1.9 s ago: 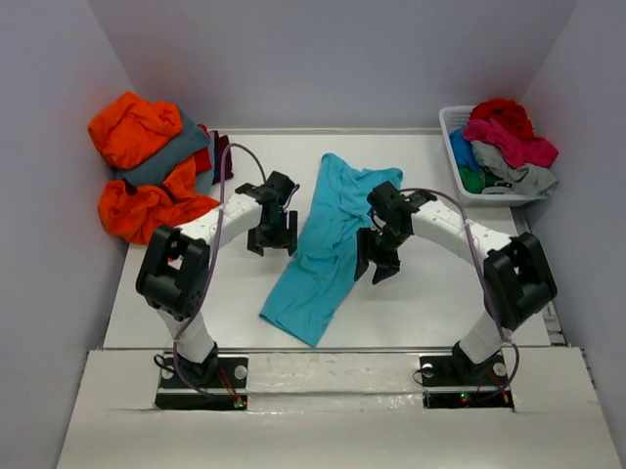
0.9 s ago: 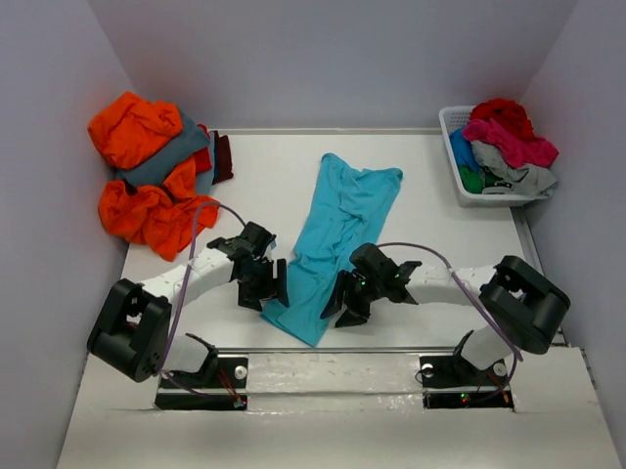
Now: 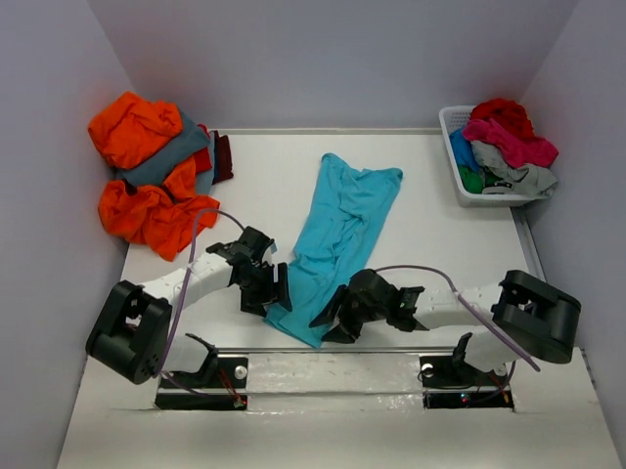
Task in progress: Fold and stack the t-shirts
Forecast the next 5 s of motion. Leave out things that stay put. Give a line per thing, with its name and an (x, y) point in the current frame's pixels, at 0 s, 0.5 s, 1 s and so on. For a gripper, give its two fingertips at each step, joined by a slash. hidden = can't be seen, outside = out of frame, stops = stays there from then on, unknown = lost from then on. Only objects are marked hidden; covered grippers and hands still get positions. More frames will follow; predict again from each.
turquoise t-shirt: (332, 247) (333, 248) (333, 249) (333, 249) (333, 249) (333, 249) (333, 249) (334, 247) (336, 250) (338, 258) (338, 271)
robot's left gripper: (266, 313)/(291, 309) (267, 320)/(291, 315) (263, 328)/(287, 323) (262, 323)/(287, 318) (262, 324)/(287, 319) (264, 323)/(289, 319) (271, 324)/(287, 321) (274, 326)/(281, 325) (283, 341)/(286, 342) (288, 351)/(291, 351) (283, 357)/(286, 358)
robot's right gripper: (309, 326)/(320, 339) (293, 322)/(304, 334) (287, 324)/(298, 335) (304, 329)/(317, 338) (323, 344)/(337, 352) (312, 341)/(325, 349) (314, 340)/(324, 346) (319, 338)/(320, 338) (326, 337)/(327, 337) (345, 358)/(346, 358) (343, 377)/(344, 378)

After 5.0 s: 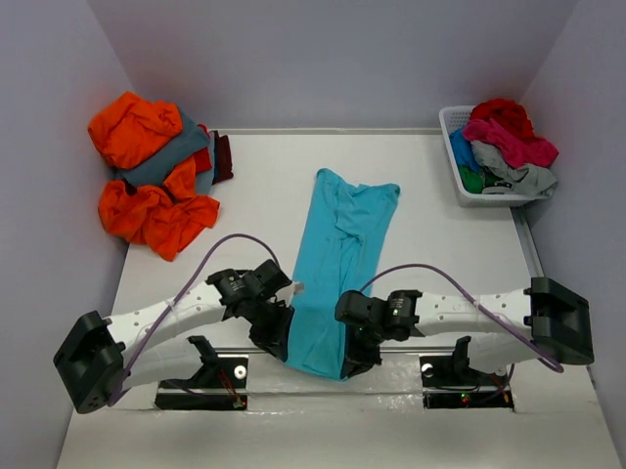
robot's left gripper: (283, 357)/(286, 358) (279, 337)/(299, 341) (299, 264)/(318, 263) (298, 219)/(315, 215) (304, 199)/(321, 196) (304, 194)/(320, 190) (313, 201)/(328, 197) (314, 200)/(329, 196) (314, 199)/(329, 196) (310, 200)/(325, 197) (314, 200)/(330, 197)
robot's right gripper: (343, 377)/(344, 378) (333, 371)/(356, 376) (334, 277)/(352, 285) (355, 209)/(370, 218) (360, 193)/(374, 203) (368, 184)/(382, 194) (365, 188)/(377, 197) (364, 177)/(377, 185) (366, 176)/(378, 185) (370, 191)/(382, 199) (375, 196)/(387, 204)

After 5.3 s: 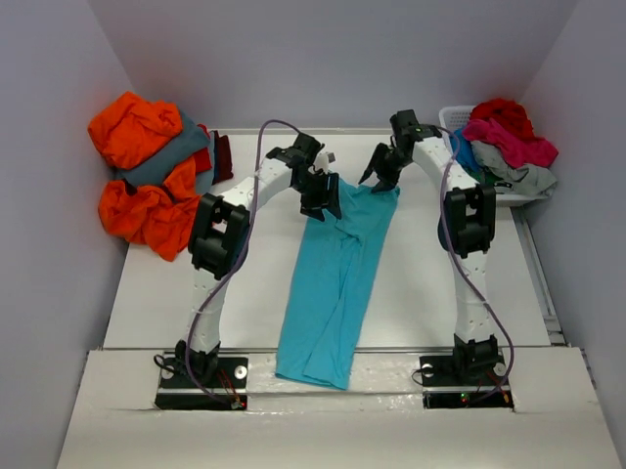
robot's left gripper: (324, 219)/(340, 217) (317, 229)/(333, 226) (316, 229)/(332, 227) (313, 235)/(329, 233) (313, 235)/(329, 233) (311, 238)/(328, 236) (311, 238)/(328, 236) (316, 209)/(333, 209) (304, 197)/(321, 195) (309, 194)/(325, 190) (323, 198)/(335, 193)
robot's right gripper: (360, 183)/(371, 191) (351, 191)/(361, 199) (355, 199)/(365, 207) (357, 180)/(367, 187) (368, 192)/(378, 199) (381, 187)/(391, 194) (378, 176)/(388, 184) (380, 195)/(391, 202) (386, 219)/(397, 226) (390, 220)/(404, 230) (394, 222)/(406, 234)

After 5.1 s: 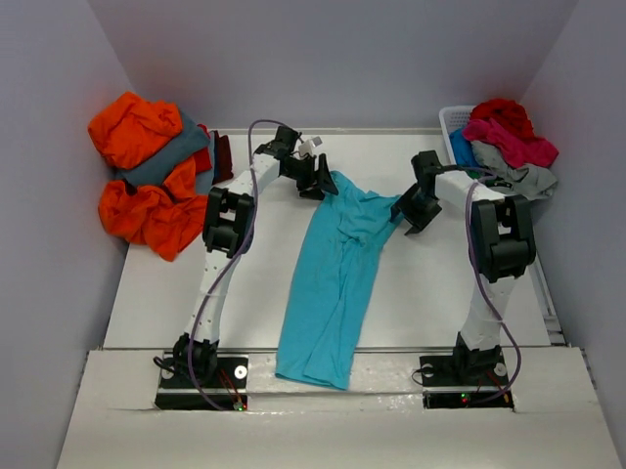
turquoise t-shirt: (336, 278) (336, 278) (336, 278) (334, 273) (333, 266) (330, 259) (325, 256) stops
robot's left gripper: (326, 199)/(338, 194) (331, 203)/(342, 197) (324, 201)/(332, 196) (314, 193)/(315, 193) (307, 187)/(307, 187) (294, 183)/(294, 183) (283, 181)/(283, 181) (272, 183)/(284, 179) (290, 189)/(304, 186) (309, 205)/(323, 203) (309, 199)/(322, 196)
robot's right gripper: (396, 221)/(408, 232) (395, 199)/(407, 210) (386, 193)/(390, 196) (387, 192)/(389, 194) (377, 182)/(380, 183) (368, 174)/(370, 176) (359, 163)/(363, 167) (357, 171)/(371, 180) (363, 180)/(380, 188) (344, 217)/(359, 223) (342, 222)/(353, 226)

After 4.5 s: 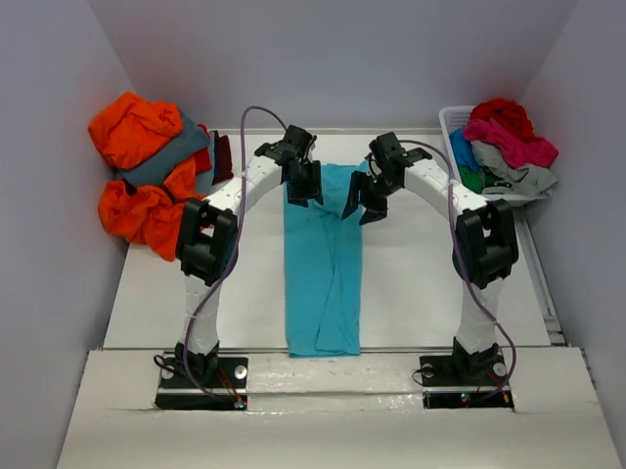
robot's left gripper: (309, 205)/(323, 203) (309, 199)/(322, 196) (297, 180)/(309, 176) (308, 178)/(320, 174) (311, 169)/(322, 165) (312, 172)/(322, 168) (309, 174)/(320, 170) (309, 180)/(319, 176) (311, 181)/(319, 177) (315, 179)/(317, 178) (317, 178)/(317, 178)
robot's right gripper: (344, 217)/(359, 223) (342, 222)/(353, 226) (334, 231)/(345, 234) (328, 226)/(339, 229) (313, 197)/(323, 200) (311, 200)/(321, 203) (310, 210)/(320, 212) (317, 208)/(325, 209) (319, 205)/(323, 206) (319, 206)/(323, 206) (322, 211)/(324, 211)

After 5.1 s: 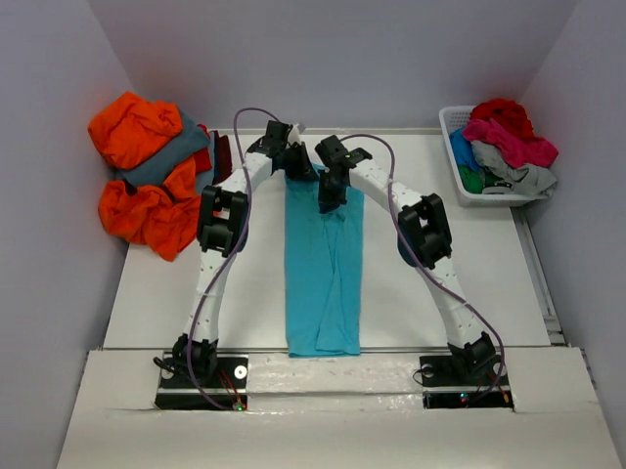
robot's left gripper: (318, 178)/(318, 178) (318, 177)/(318, 177) (318, 165)/(318, 165) (321, 169)/(321, 169) (341, 172)/(341, 172) (345, 167)/(345, 167) (325, 149)/(325, 149) (315, 147)/(315, 147) (314, 156)/(314, 156) stops
robot's right gripper: (323, 211)/(324, 211) (323, 209)/(323, 209) (324, 198)/(324, 198) (332, 201)/(332, 201) (341, 204)/(341, 204) (348, 211)/(348, 211) (345, 210)/(345, 210) (341, 207)/(341, 207) (342, 200)/(342, 200) (356, 197)/(356, 197) (358, 228)/(359, 228)

